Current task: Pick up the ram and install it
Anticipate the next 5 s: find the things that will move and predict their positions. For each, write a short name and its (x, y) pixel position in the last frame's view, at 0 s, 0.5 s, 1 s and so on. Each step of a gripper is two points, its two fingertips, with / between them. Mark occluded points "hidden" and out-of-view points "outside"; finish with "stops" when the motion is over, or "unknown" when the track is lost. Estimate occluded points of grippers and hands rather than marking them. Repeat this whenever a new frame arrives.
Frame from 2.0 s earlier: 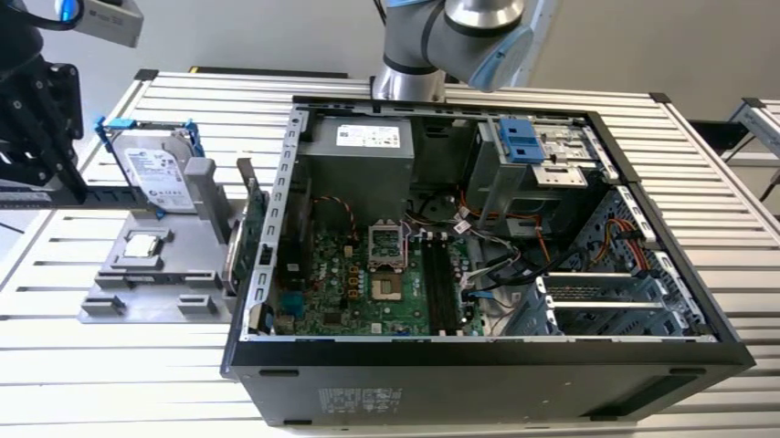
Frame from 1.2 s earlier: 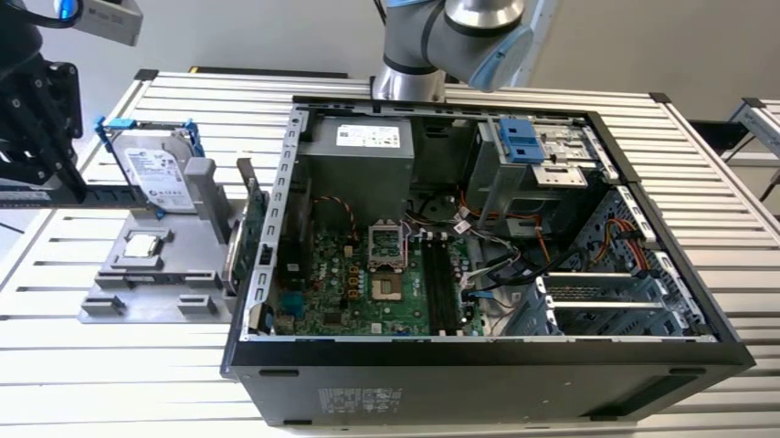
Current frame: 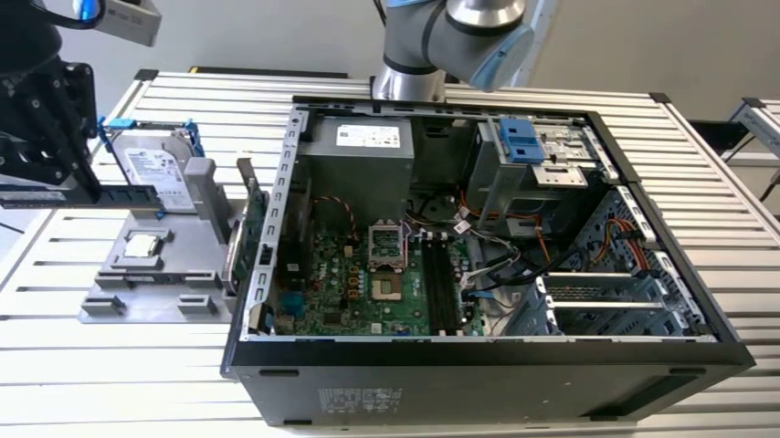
RAM stick: (73, 196) (83, 196) (93, 196) (103, 196) (119, 195) (133, 195) (147, 195) (162, 195) (174, 195) (187, 195) (199, 195)
gripper: (87, 198)/(87, 198) (97, 198)/(97, 198) (106, 197)/(106, 197) (117, 197)/(117, 197) (132, 197)/(132, 197) (146, 197)/(146, 197) (160, 197)/(160, 197) (173, 196)/(173, 196) (186, 196)/(186, 196) (199, 196)/(199, 196) (212, 196)/(212, 196)

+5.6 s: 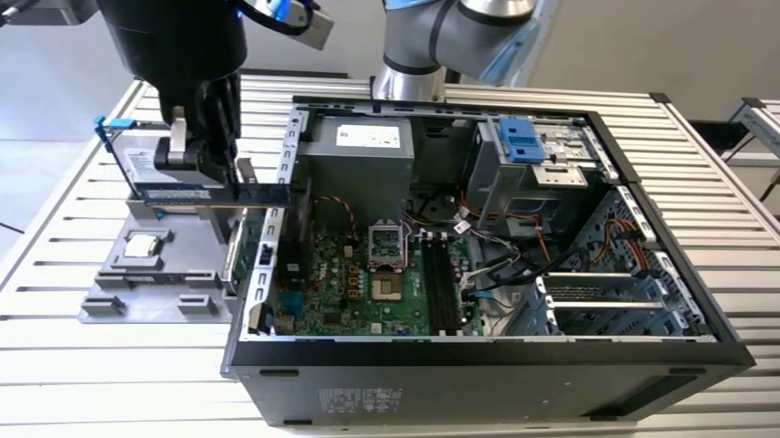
RAM stick: (215, 195) (228, 195) (241, 195) (255, 195) (268, 195) (279, 194) (289, 194) (299, 194) (309, 194) (316, 193) (323, 192)
gripper: (227, 196)/(227, 196) (240, 196)/(240, 196) (254, 196)/(254, 196) (267, 196)/(267, 196) (280, 196)/(280, 196) (292, 196)/(292, 196) (305, 196)/(305, 196) (314, 196)/(314, 196) (321, 196)/(321, 196) (326, 196)/(326, 196) (330, 195)/(330, 195)

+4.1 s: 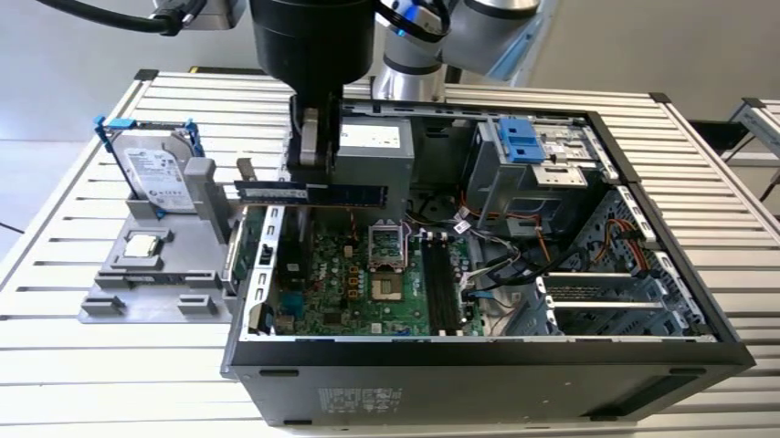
RAM stick: (311, 193) (318, 193) (324, 192) (329, 191) (336, 190) (342, 190) (351, 190) (360, 189) (367, 189) (375, 188) (384, 187)
gripper: (322, 196)/(322, 196) (327, 195)/(327, 195) (331, 195)/(331, 195) (339, 194)/(339, 194) (346, 194)/(346, 194) (354, 193)/(354, 193) (362, 193)/(362, 193) (371, 192)/(371, 192) (379, 192)/(379, 192) (387, 192)/(387, 192) (395, 191)/(395, 191)

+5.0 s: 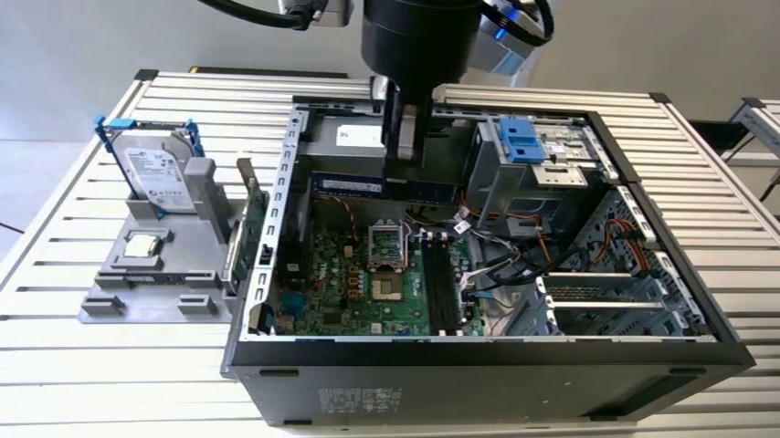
RAM stick: (384, 187) (394, 187) (403, 187) (412, 187) (421, 187) (430, 187) (439, 187) (448, 187) (459, 187) (471, 187) (481, 186)
gripper: (395, 191)/(395, 191) (403, 191)/(403, 191) (411, 191)/(411, 191) (420, 191)/(420, 191) (429, 190)/(429, 190) (438, 190)/(438, 190) (448, 190)/(448, 190) (458, 190)/(458, 190) (468, 191)/(468, 191) (479, 191)/(479, 191) (490, 191)/(490, 191)

